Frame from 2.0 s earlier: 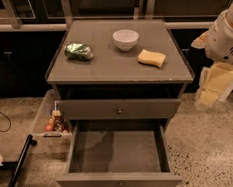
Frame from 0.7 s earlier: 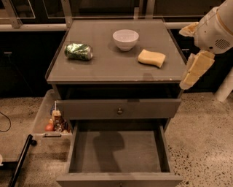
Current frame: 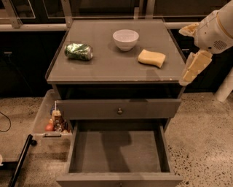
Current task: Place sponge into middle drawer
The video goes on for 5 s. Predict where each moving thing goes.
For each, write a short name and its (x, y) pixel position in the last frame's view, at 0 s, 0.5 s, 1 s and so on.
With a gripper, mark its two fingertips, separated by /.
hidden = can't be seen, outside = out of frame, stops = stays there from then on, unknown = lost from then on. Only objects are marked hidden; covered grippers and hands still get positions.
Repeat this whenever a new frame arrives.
robot gripper: (182, 84)/(179, 31) (175, 79)/(174, 33) (166, 73)/(166, 34) (159, 71)/(160, 38) (155, 70)/(159, 40) (154, 70)/(161, 40) (153, 72)/(162, 42) (152, 68)/(158, 47) (152, 66)/(154, 53) (152, 65)/(154, 53) (152, 64)/(154, 53)

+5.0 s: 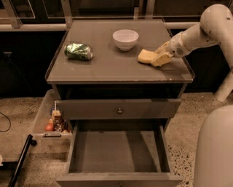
yellow sponge: (151, 58) (152, 60) (155, 63) (163, 75) (165, 92) (163, 106) (158, 111) (150, 125) (146, 134) (144, 135) (141, 137)
robot gripper: (152, 64)/(154, 53) (153, 67)/(155, 54) (157, 70)/(158, 56) (164, 83)/(166, 66) (165, 101)/(167, 83) (163, 115)/(164, 98) (158, 120)/(160, 103) (150, 134)/(152, 118) (146, 142)/(147, 126) (144, 143)/(146, 128) (141, 145)/(143, 130)

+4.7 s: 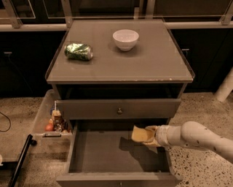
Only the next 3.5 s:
yellow sponge: (143, 135) (140, 138) (136, 141) (134, 143) (134, 144) stops
robot gripper: (143, 144)/(145, 128) (140, 146)/(142, 131) (136, 148)/(138, 135) (134, 151)/(136, 136) (135, 155)/(139, 133) (135, 159)/(141, 131) (138, 163)/(144, 129) (145, 166)/(150, 127)

